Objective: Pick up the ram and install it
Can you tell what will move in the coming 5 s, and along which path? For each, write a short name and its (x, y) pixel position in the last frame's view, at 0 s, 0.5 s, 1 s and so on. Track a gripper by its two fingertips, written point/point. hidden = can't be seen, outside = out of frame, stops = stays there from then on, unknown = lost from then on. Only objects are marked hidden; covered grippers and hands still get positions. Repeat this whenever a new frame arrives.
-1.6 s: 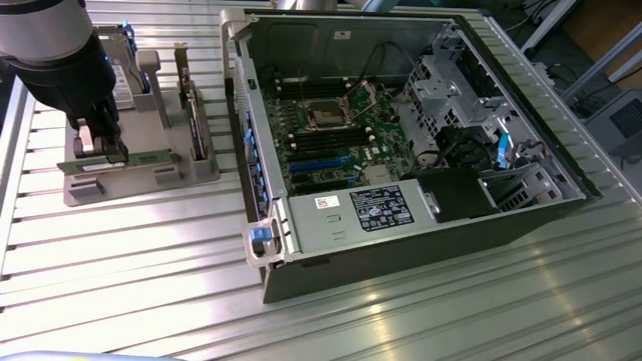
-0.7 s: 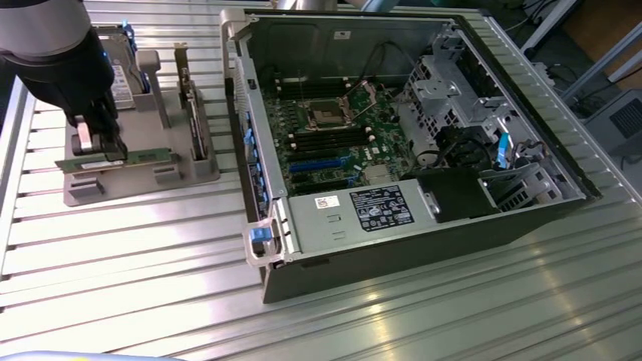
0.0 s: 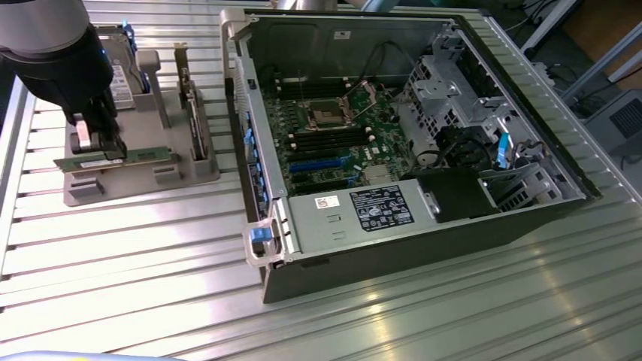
green RAM stick: (113, 159) (113, 158) (112, 157) (110, 155) (108, 152) (106, 149) (104, 145) (102, 142) (100, 138) stops
black robot gripper: (115, 158)/(114, 153) (115, 157)/(114, 152) (114, 156)/(113, 151) (113, 154)/(112, 149) (111, 151)/(110, 146) (109, 147)/(108, 142) (107, 144)/(106, 138) (105, 140)/(104, 135) (103, 137)/(102, 132) stops

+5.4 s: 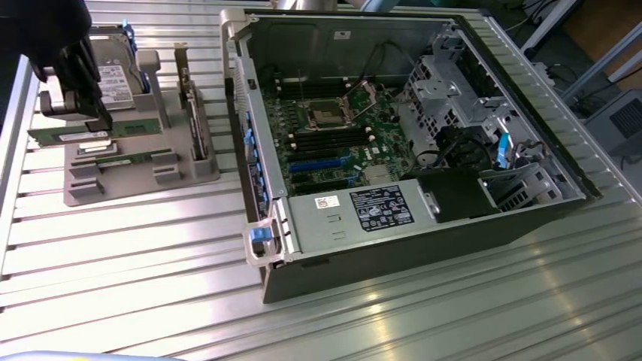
green RAM stick: (95, 132) (90, 123) (86, 118) (84, 115) (82, 112) (79, 107) (77, 103) (75, 99) (73, 94) (71, 90) (68, 85)
black robot gripper: (99, 130)/(98, 125) (94, 121)/(93, 116) (91, 116)/(90, 111) (89, 112)/(88, 107) (87, 109)/(86, 104) (85, 104)/(84, 99) (83, 100)/(82, 95) (80, 95)/(79, 90) (77, 91)/(76, 86) (75, 86)/(74, 81) (72, 80)/(71, 75)

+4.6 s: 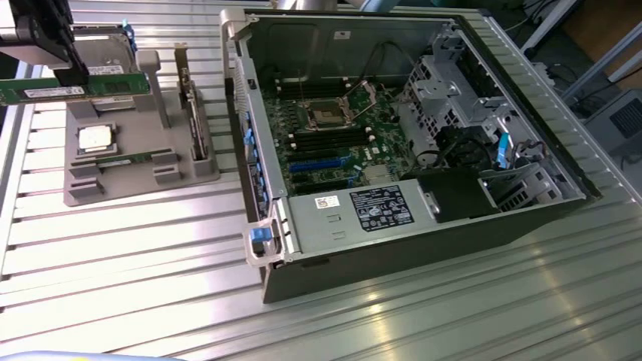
green RAM stick: (70, 89) (67, 84) (64, 78) (61, 72) (65, 70) (68, 69) (71, 67) (76, 65) (87, 65) (97, 65) (107, 64)
black robot gripper: (74, 85)/(73, 80) (71, 79)/(70, 74) (68, 73)/(67, 68) (64, 67)/(63, 62) (68, 65)/(67, 60) (72, 63)/(71, 58) (75, 62)/(74, 57) (80, 60)/(79, 55) (91, 60)/(91, 55) (103, 60)/(102, 55) (114, 60)/(113, 55)

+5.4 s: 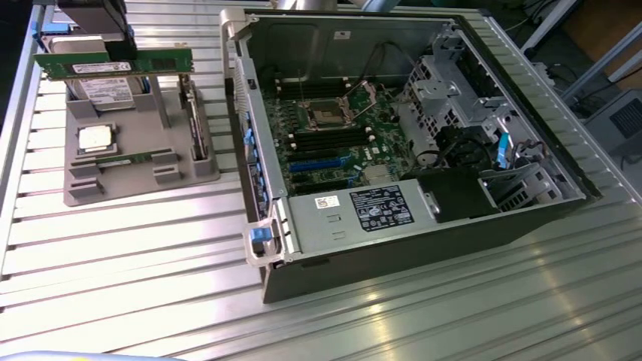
green RAM stick: (115, 64) (127, 64) (136, 66) (144, 71) (151, 73) (159, 74) (163, 75) (166, 77) (169, 78) (173, 79) (177, 80)
black robot gripper: (122, 60)/(122, 55) (134, 60)/(134, 55) (143, 62)/(143, 57) (151, 67)/(151, 62) (159, 69)/(159, 64) (167, 70)/(167, 65) (171, 71)/(171, 66) (174, 73)/(174, 68) (177, 74)/(177, 69) (181, 75)/(181, 70) (185, 76)/(185, 71)

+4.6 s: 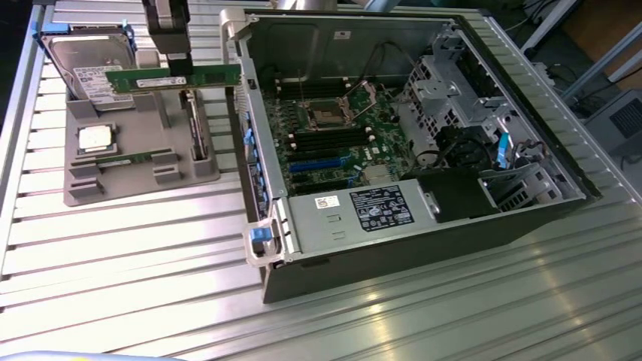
green RAM stick: (174, 79) (178, 80) (182, 81) (187, 82) (194, 83) (202, 84) (210, 84) (218, 84) (227, 84) (239, 84) (243, 84)
black robot gripper: (182, 75)/(182, 70) (186, 77)/(186, 72) (190, 78)/(190, 73) (195, 79)/(195, 74) (202, 80)/(202, 75) (209, 81)/(209, 76) (217, 81)/(217, 76) (225, 81)/(225, 76) (235, 81)/(235, 76) (245, 81)/(245, 76) (251, 81)/(251, 76)

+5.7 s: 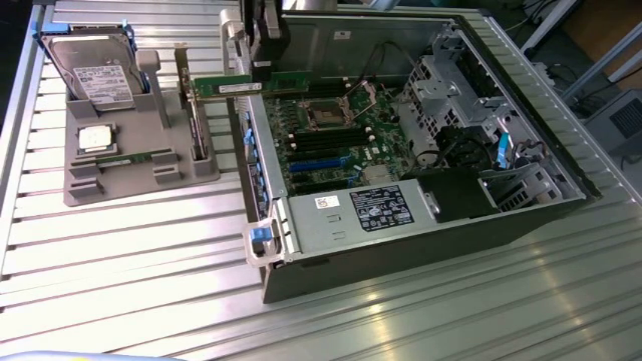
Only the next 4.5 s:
green RAM stick: (252, 85) (259, 85) (265, 85) (270, 86) (275, 86) (280, 86) (286, 87) (294, 88) (299, 88) (302, 88)
black robot gripper: (261, 81)/(261, 76) (268, 82)/(268, 77) (274, 82)/(274, 77) (279, 83)/(279, 78) (284, 83)/(284, 78) (290, 83)/(290, 78) (296, 83)/(296, 78) (303, 84)/(303, 79) (308, 85)/(308, 80) (312, 85)/(312, 80)

